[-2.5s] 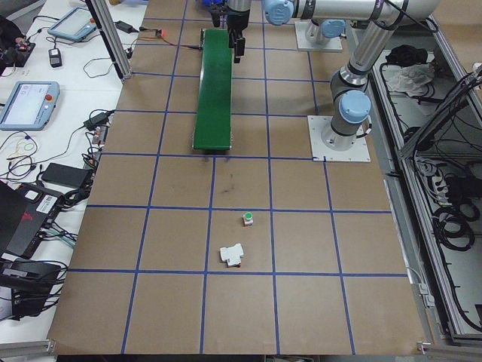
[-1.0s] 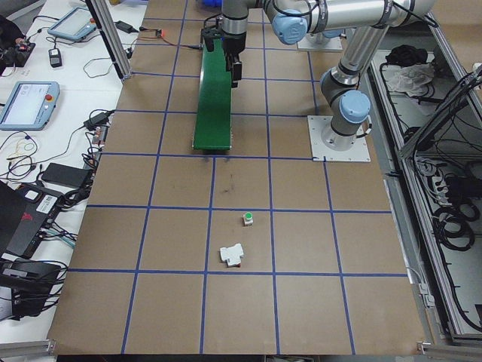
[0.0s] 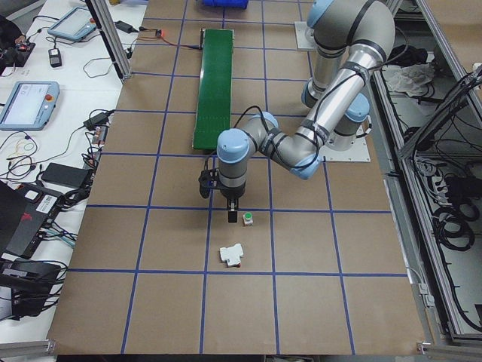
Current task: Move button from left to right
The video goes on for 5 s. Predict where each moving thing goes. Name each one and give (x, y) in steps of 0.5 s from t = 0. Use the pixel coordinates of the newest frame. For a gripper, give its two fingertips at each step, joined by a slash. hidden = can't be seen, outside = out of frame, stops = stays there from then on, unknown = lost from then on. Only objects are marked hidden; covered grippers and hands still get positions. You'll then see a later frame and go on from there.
green push button: (248, 219) (248, 219) (248, 219) (248, 219) hidden hidden hidden hidden hidden (219, 124) (220, 123)
robot's left gripper: (233, 217)/(233, 195) (243, 232)/(242, 210) (245, 231)/(243, 209) (243, 231)/(241, 209) (247, 231)/(245, 216) (248, 229)/(247, 219) (229, 208)/(230, 199) (204, 149)/(206, 141) (204, 121)/(206, 114) (218, 130)/(219, 124) (218, 128)/(221, 122)

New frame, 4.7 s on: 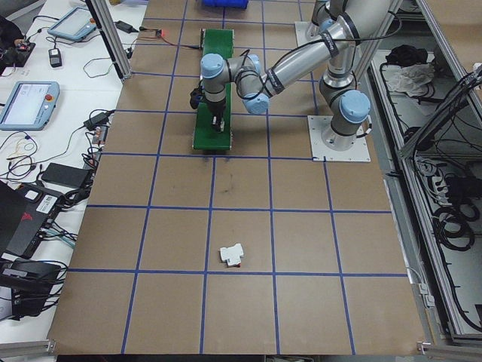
green push button: (219, 124) (220, 121) (214, 118) (208, 115) (210, 115) (215, 115) hidden hidden hidden hidden (220, 51)
robot's left gripper: (218, 130)/(220, 123) (217, 126)/(222, 120) (208, 120)/(216, 117) (201, 116)/(210, 115) (209, 116)/(218, 115) (211, 113)/(220, 112) (204, 113)/(224, 112) (203, 112)/(221, 106) (206, 108)/(218, 96) (212, 103)/(213, 88) (211, 74)/(210, 59)
robot's right gripper: outside outside outside outside outside outside outside outside outside (215, 3)/outside (218, 24)/(220, 14)

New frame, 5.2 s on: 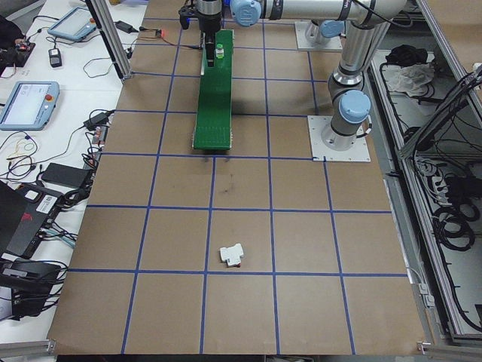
green push button: (220, 51) (220, 42) (221, 35) hidden hidden hidden hidden hidden hidden hidden hidden
robot's left gripper: (212, 66)/(211, 51) (214, 58)/(214, 43) stops
robot's right gripper: (219, 26)/(221, 18) (215, 28)/(216, 22) (218, 36)/(218, 29) (225, 34)/(225, 31) (218, 16)/(218, 12) outside outside outside outside outside outside

